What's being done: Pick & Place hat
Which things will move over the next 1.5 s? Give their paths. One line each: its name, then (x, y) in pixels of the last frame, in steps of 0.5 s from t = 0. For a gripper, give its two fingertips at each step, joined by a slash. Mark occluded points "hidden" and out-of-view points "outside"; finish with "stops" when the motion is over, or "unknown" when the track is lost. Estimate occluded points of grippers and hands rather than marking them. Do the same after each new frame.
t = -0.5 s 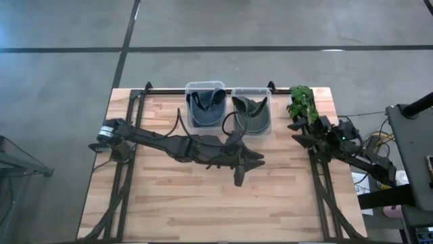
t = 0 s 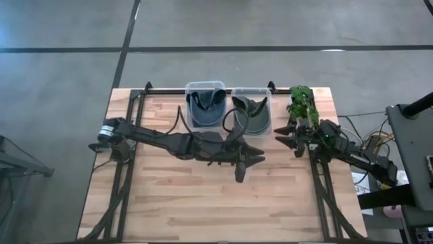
robot's right gripper: (275, 138)/(274, 132) (277, 153)/(274, 146) stops

